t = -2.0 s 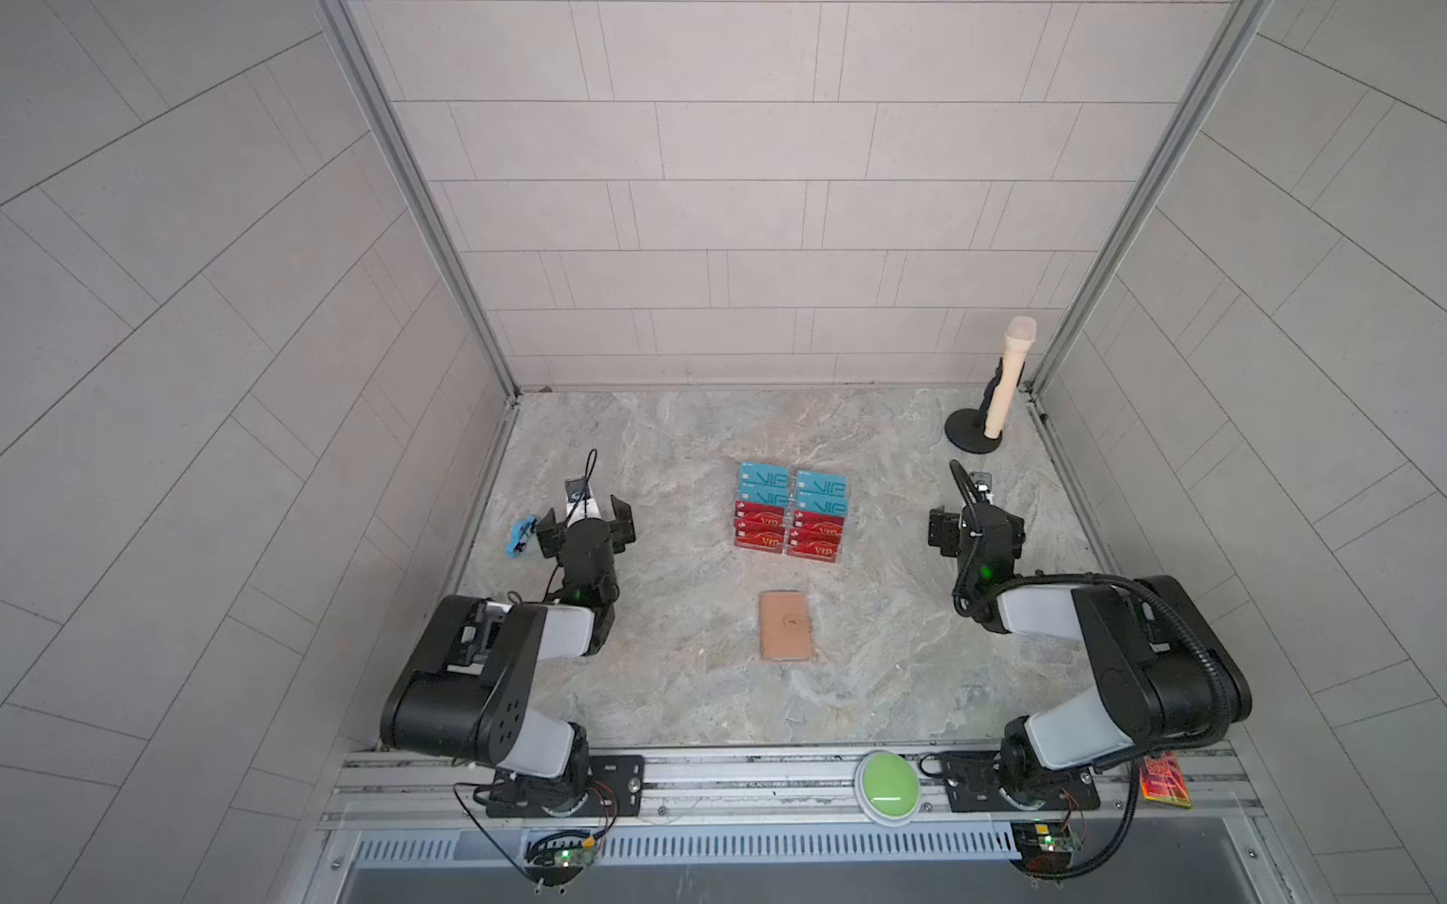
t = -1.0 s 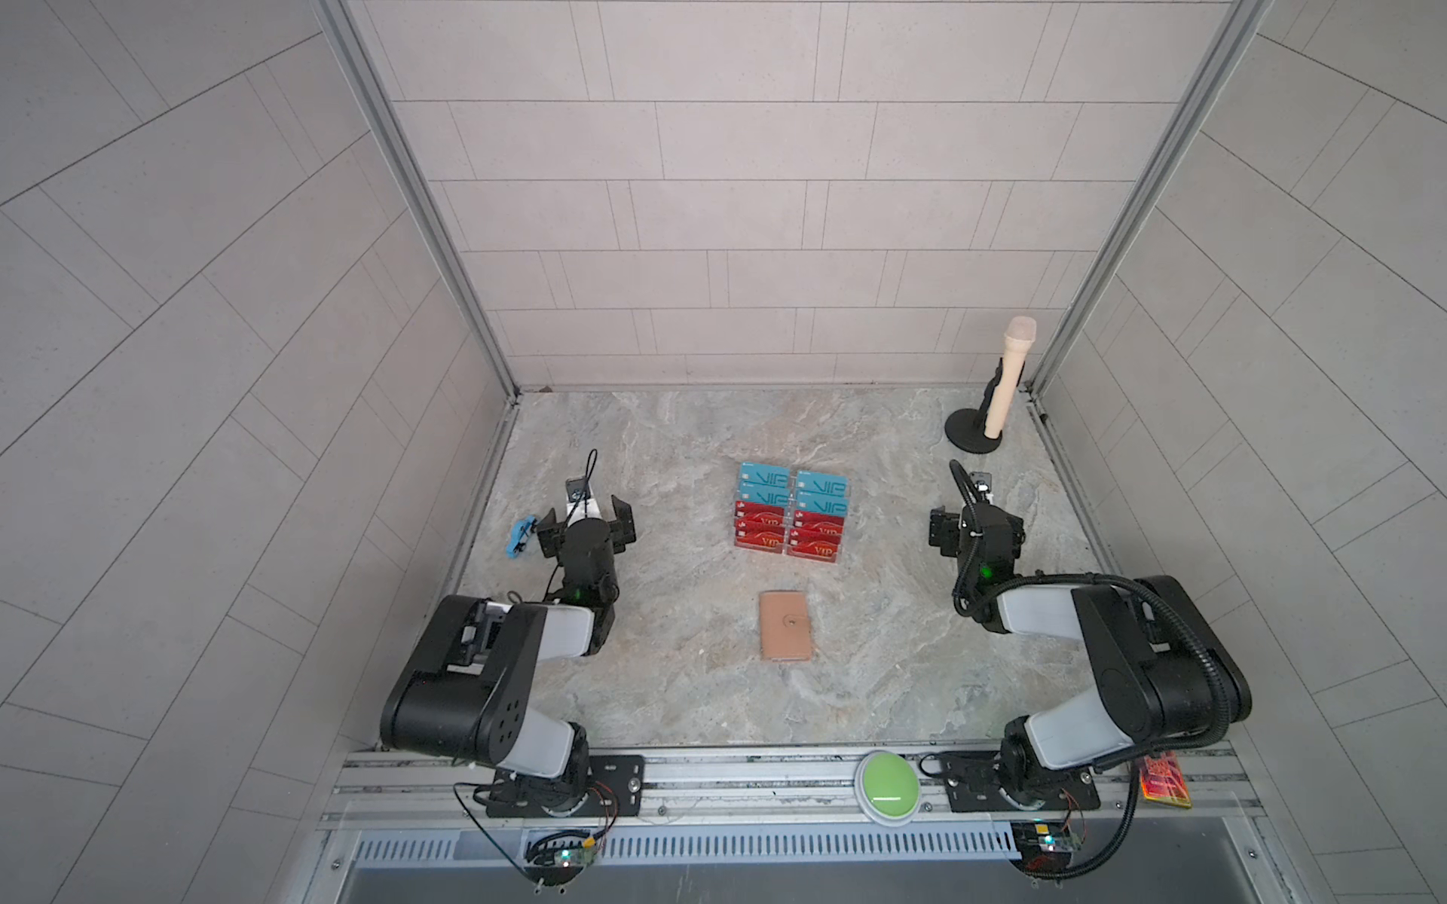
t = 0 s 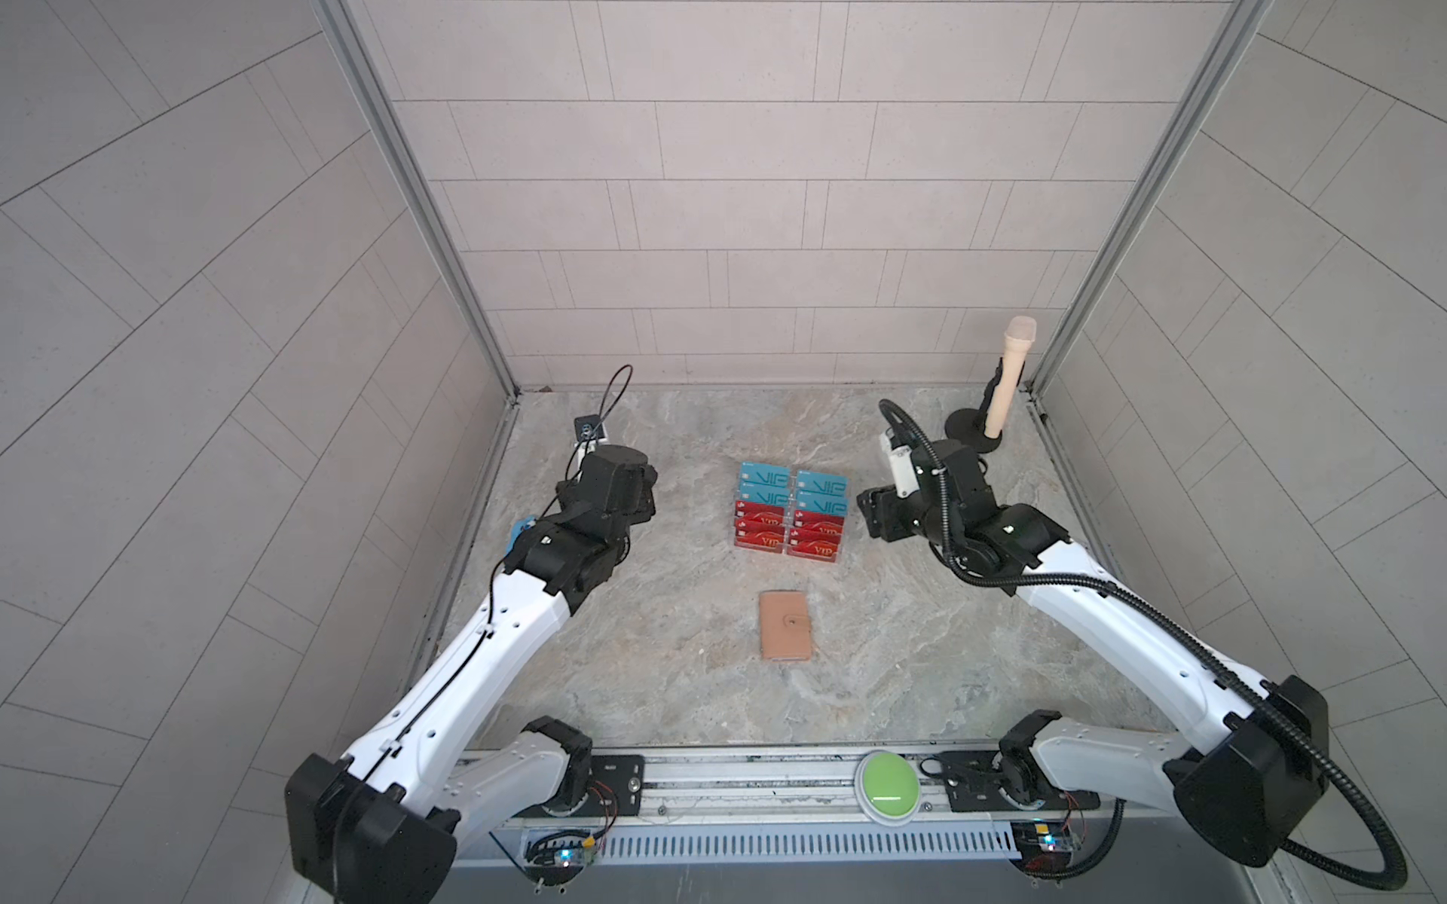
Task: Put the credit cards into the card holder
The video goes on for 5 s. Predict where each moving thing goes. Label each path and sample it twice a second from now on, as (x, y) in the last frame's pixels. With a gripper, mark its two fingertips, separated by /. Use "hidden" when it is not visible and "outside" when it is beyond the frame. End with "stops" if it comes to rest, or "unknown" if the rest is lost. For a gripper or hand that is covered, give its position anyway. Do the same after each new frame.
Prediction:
tan leather card holder: (785, 626) (785, 626) (785, 626) (785, 626) (785, 626) (785, 623) (785, 613) (787, 596) (789, 585) stops
left gripper: (592, 499)/(651, 488) (684, 562)/(710, 546) (751, 603)/(757, 588) (762, 615)/(769, 601) (771, 628)/(775, 615) (777, 625)/(783, 613) (780, 616)/(786, 606) (781, 601)/(785, 592) stops
right gripper: (866, 527)/(864, 495) (829, 593)/(824, 573) (803, 640)/(796, 626) (807, 644)/(803, 633) (807, 644)/(803, 633) (806, 643)/(801, 631) (808, 638)/(803, 624) (811, 628)/(803, 606) (800, 615)/(789, 588) stops

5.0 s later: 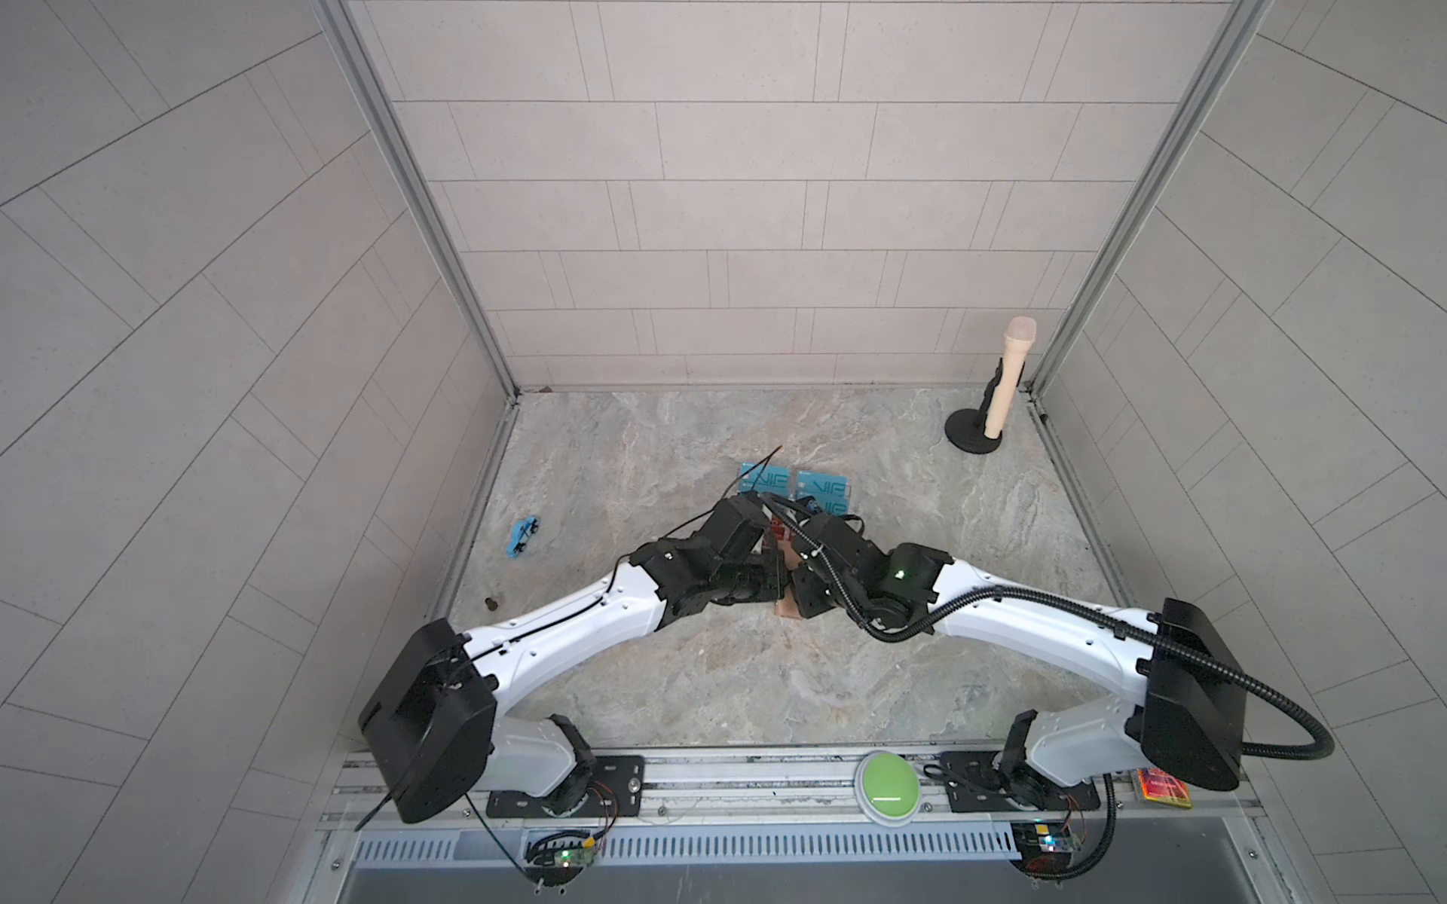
right gripper: (803, 610)/(791, 579) (807, 603)/(797, 576) (816, 590)/(807, 572) (822, 582)/(815, 569) stops

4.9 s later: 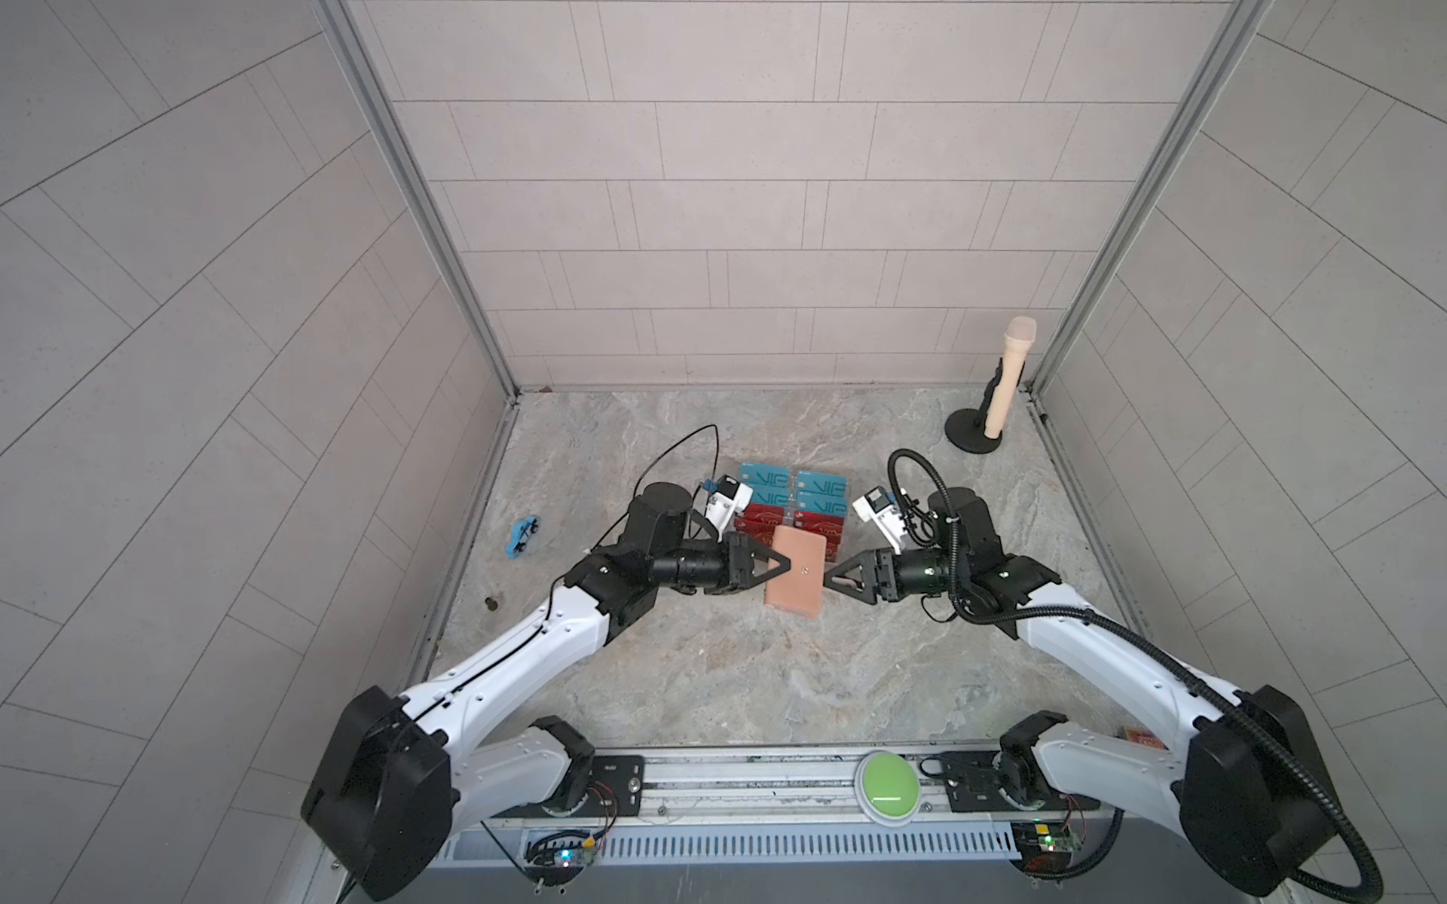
tan leather card holder: (796, 570) (797, 570) (802, 567) (807, 560) (807, 552) (799, 540) (797, 533) (798, 538) (794, 549) (789, 581) (784, 617)
left gripper: (787, 567)/(794, 563) (788, 567)/(795, 563) (793, 565)/(799, 561) (799, 559)/(804, 554) (801, 549)/(807, 542) (797, 525)/(803, 516) (816, 511)/(820, 501) (816, 524)/(821, 515) (791, 547)/(796, 538) (775, 592)/(780, 583) (765, 627)/(770, 618)
right gripper: (825, 583)/(821, 574) (827, 583)/(824, 571) (831, 583)/(830, 565) (837, 579)/(837, 556) (838, 570)/(838, 549) (828, 555)/(826, 539) (816, 545)/(814, 536) (816, 545)/(814, 538) (814, 549)/(812, 542) (818, 581)/(814, 574) (830, 581)/(828, 574)

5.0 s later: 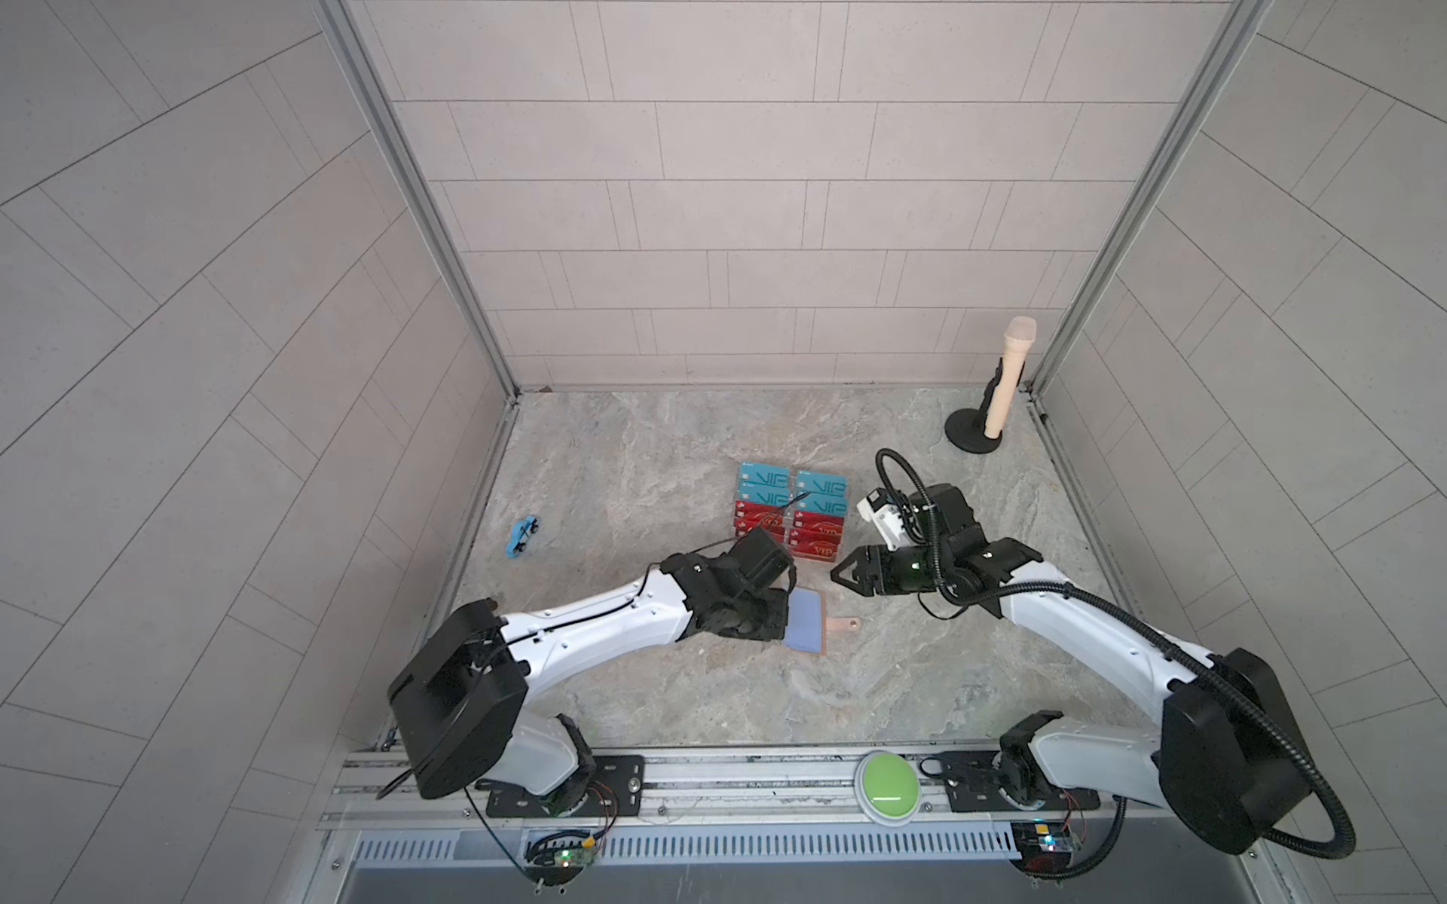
left gripper: (766, 626)/(771, 617) (751, 638)/(757, 629) (749, 625)/(755, 615) (746, 624)/(751, 612) (735, 644)/(742, 633) (754, 628)/(761, 616) (776, 624)/(782, 612) stops
right gripper: (832, 579)/(830, 572) (804, 616)/(800, 609) stops

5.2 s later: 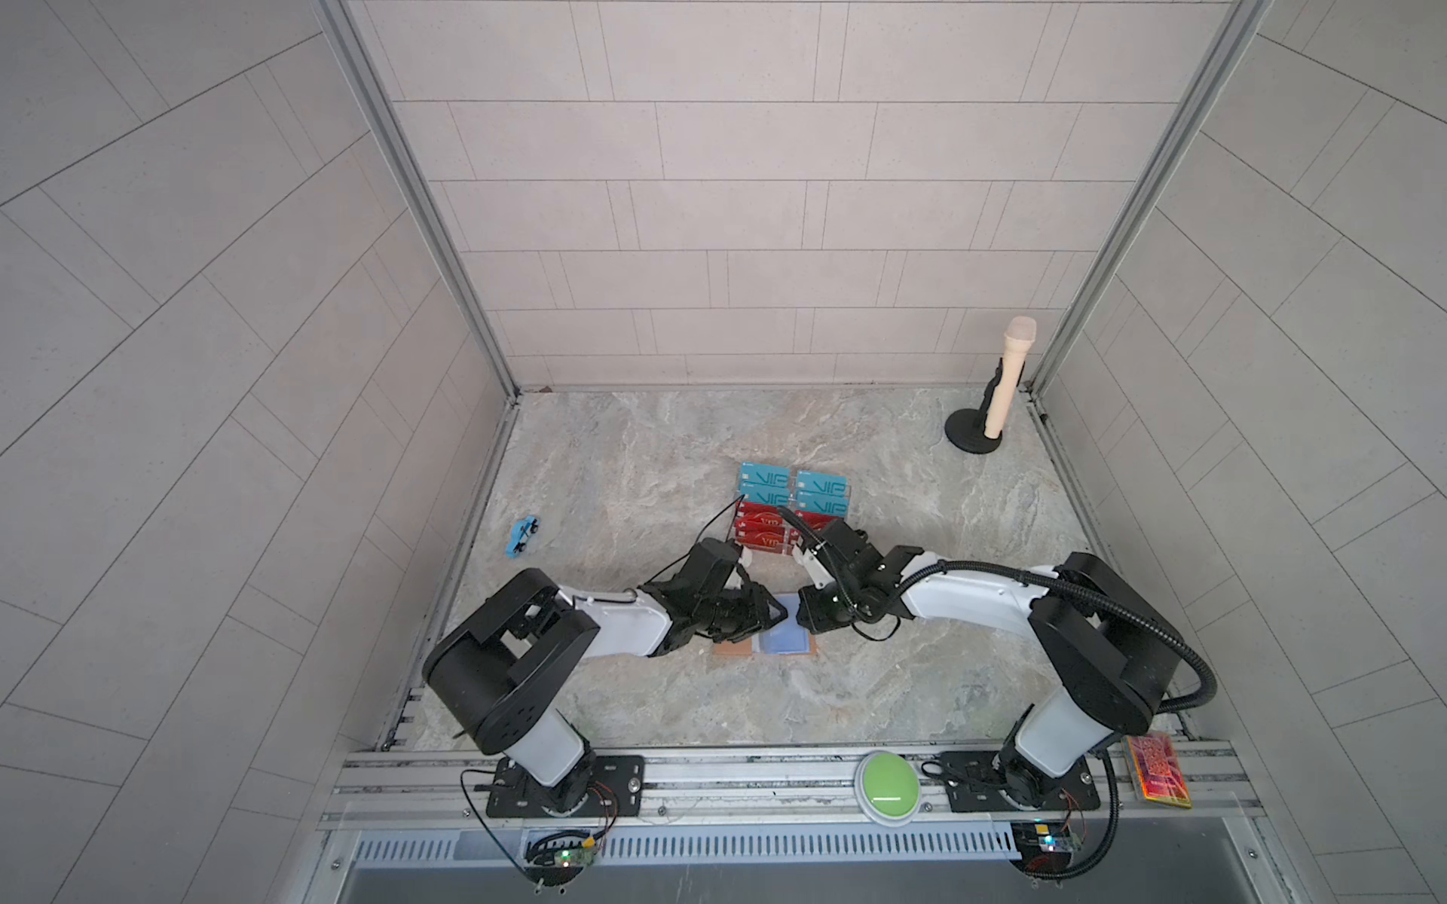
left gripper: (782, 621)/(789, 612) (785, 621)/(791, 615) (784, 618)/(789, 613) (782, 615)/(787, 611) (779, 617)/(783, 612) (771, 616)/(778, 608) (764, 614)/(773, 602) (752, 614)/(763, 599) (728, 624)/(737, 608) (738, 629)/(746, 616) (740, 632)/(746, 623)
right gripper: (800, 624)/(796, 617) (800, 624)/(796, 617) (799, 619)/(795, 612) (798, 613)/(794, 607) (807, 611)/(803, 604) (806, 617)/(801, 609) (802, 626)/(796, 616) (792, 632)/(785, 621) (760, 628)/(755, 621) (758, 630)/(753, 623) (758, 589)/(753, 579)

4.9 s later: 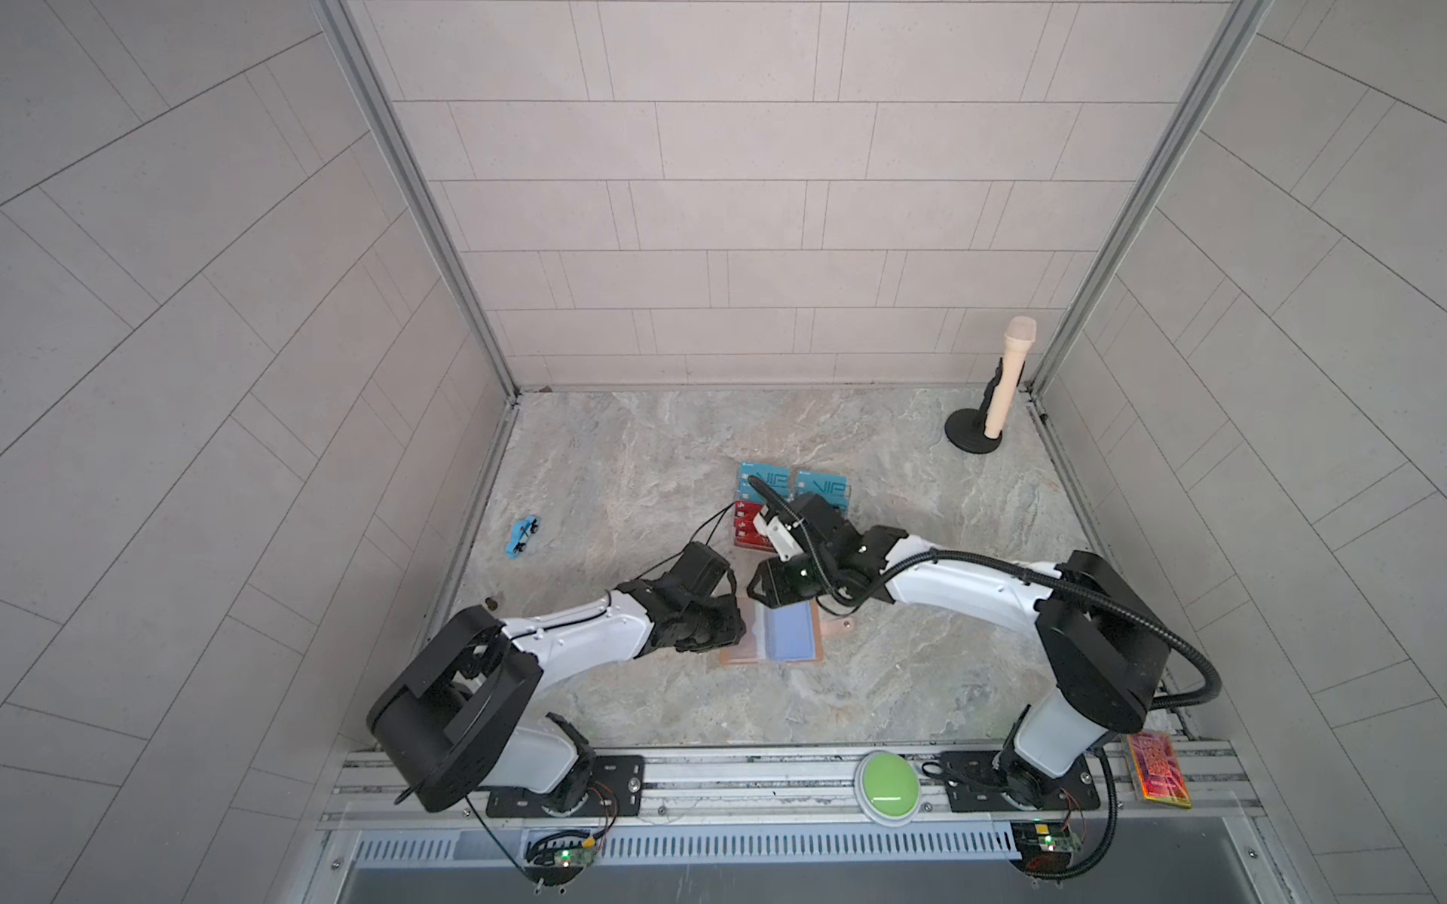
red credit card: hidden (814, 549) (814, 549) (814, 549) (814, 549) (814, 548) (814, 548) (814, 547) (804, 570) (795, 593) (785, 626)
left gripper: (739, 637)/(746, 628) (741, 610)/(748, 601) (739, 600)/(746, 591) (736, 602)/(743, 593) (735, 603)/(742, 594) (733, 604)/(740, 595) (732, 605)/(739, 596) (730, 606)/(737, 597) (726, 606)/(733, 597) (722, 606)/(729, 597) (732, 619)/(739, 610)
right gripper: (751, 597)/(746, 588) (789, 558)/(780, 546) (806, 541)/(795, 527) (808, 542)/(798, 529) (809, 545)/(800, 533) (810, 545)/(803, 535) (811, 545)/(805, 536) (812, 545)/(807, 538) (806, 563)/(801, 556) (800, 581)/(795, 575) (791, 612)/(787, 606)

